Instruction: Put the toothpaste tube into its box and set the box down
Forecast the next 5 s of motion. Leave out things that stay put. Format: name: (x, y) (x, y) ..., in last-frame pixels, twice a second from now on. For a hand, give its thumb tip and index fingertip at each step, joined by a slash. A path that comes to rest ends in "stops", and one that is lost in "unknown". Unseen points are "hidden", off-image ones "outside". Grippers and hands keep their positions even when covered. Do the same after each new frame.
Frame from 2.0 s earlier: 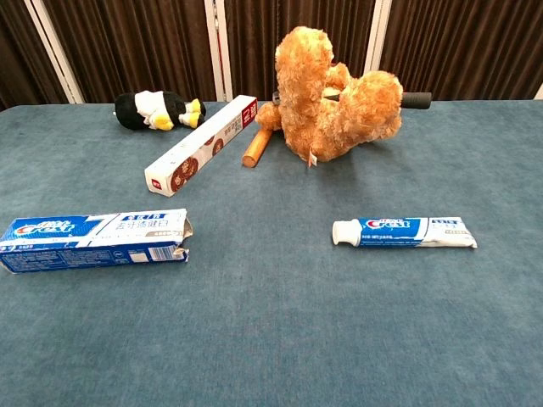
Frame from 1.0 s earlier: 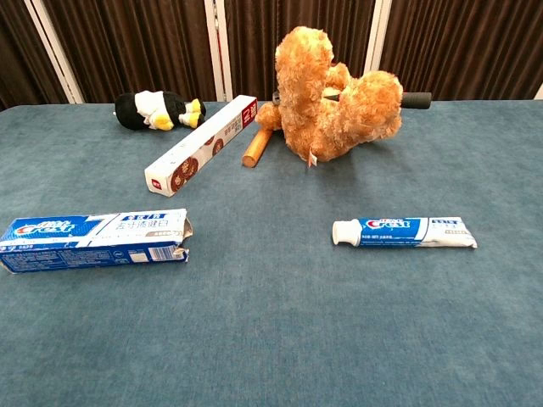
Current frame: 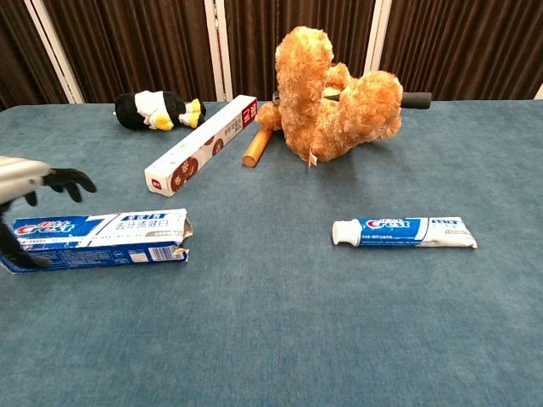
blue toothpaste box: (96, 241) (95, 244) (106, 225) (123, 153) (138, 105) (125, 93) (122, 98) (124, 98) (131, 103) (175, 110) (236, 106)
toothpaste tube: (404, 232) (404, 232) (404, 232) (404, 232) (404, 232) (404, 232) (404, 232) (409, 234) (427, 218) (477, 112) (518, 1)
left robot hand: (48, 265)/(94, 190) (88, 267)/(117, 216) (103, 246)/(125, 194) (118, 179)/(138, 122) (132, 130)/(152, 73) (118, 117)/(137, 61) (116, 124)/(138, 65) (118, 122)/(140, 65) (124, 128)/(145, 71) (166, 137)/(183, 80) (226, 141)/(234, 82)
right robot hand: outside outside outside outside (505, 224)/(454, 159) (451, 251)/(412, 198) (434, 243)/(400, 194) (435, 247)/(418, 216) (452, 229)/(439, 202) (502, 148)/(486, 121) outside

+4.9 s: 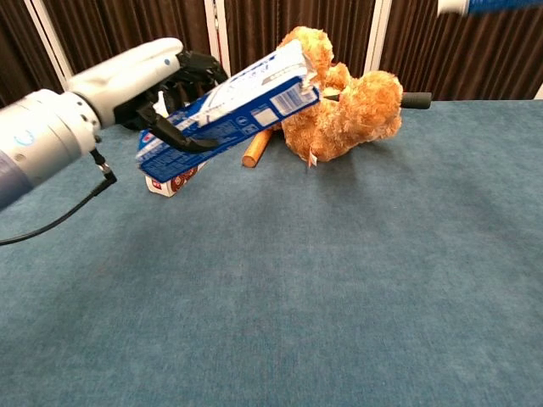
blue toothpaste box: (227, 110) (271, 91) (282, 74) (283, 75) (307, 70) (316, 63) (328, 59) (350, 56) (372, 43) (392, 29) (404, 26)
left robot hand: (217, 144)/(227, 86) (261, 126)/(260, 64) (275, 112)/(268, 48) (277, 113)/(264, 52) (300, 110)/(289, 46) (306, 105)/(296, 38) (315, 102)/(308, 35) (337, 99)/(330, 31) (368, 89)/(355, 18) (390, 78)/(376, 5) (404, 75)/(386, 1)

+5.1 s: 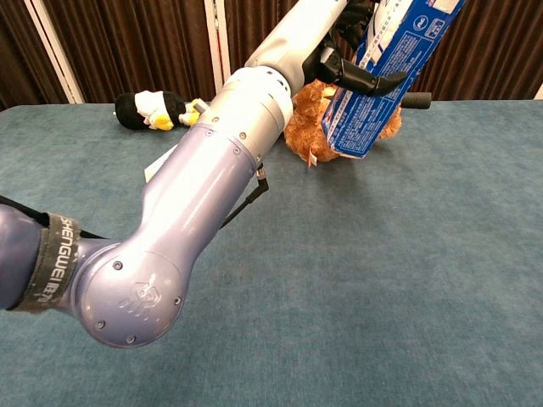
blue toothpaste box: (406, 25) (424, 53) (409, 46) (331, 45) (215, 68) (150, 143) (127, 226) (122, 242) stops
left robot hand: (406, 75)/(387, 0) (402, 79)/(401, 17) (391, 67)/(389, 7) (313, 67)/(314, 5) (202, 86)/(200, 30) (141, 163)/(150, 105) (116, 243)/(135, 182) (95, 275)/(121, 187) (90, 278)/(117, 184) stops

